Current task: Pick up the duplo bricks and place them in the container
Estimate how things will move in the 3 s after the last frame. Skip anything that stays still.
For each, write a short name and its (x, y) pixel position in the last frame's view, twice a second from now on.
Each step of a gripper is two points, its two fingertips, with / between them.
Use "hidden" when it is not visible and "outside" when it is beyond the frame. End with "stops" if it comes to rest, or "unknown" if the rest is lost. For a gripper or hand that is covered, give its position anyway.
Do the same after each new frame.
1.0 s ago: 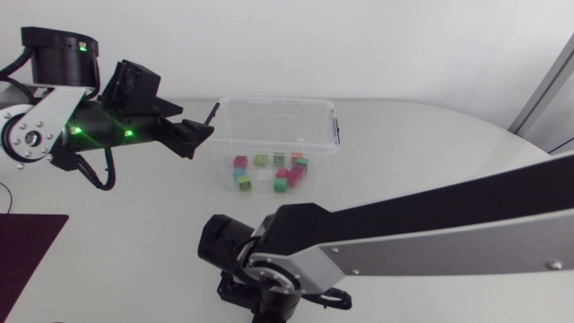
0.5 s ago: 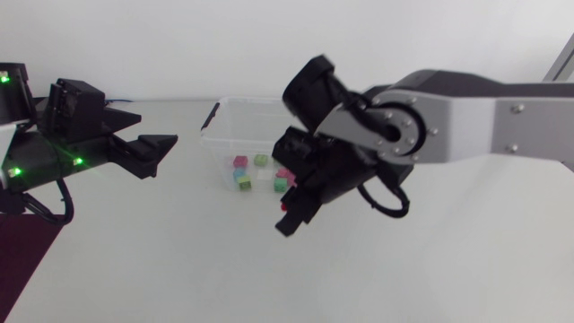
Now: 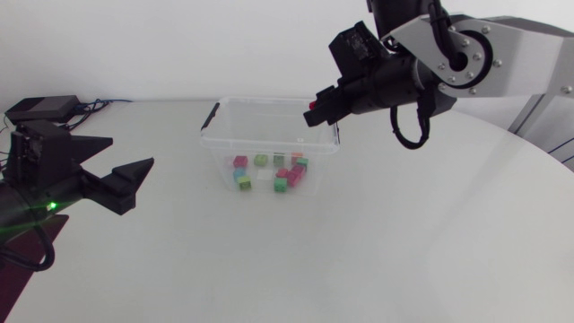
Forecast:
red duplo brick: (315, 106) (313, 111) (306, 158) (301, 186) stops
robot's left gripper: (116, 144)/(158, 166) (89, 149)/(138, 173) (63, 161)/(119, 184) (37, 164)/(100, 185) (31, 170)/(95, 189) (49, 182)/(107, 193) (71, 197)/(121, 202)
robot's right gripper: (314, 114)/(323, 109) (312, 118)/(321, 114) (325, 95)/(364, 80) (423, 92)/(477, 80) (461, 137)/(522, 126) (462, 169)/(521, 162) (451, 196)/(503, 194)

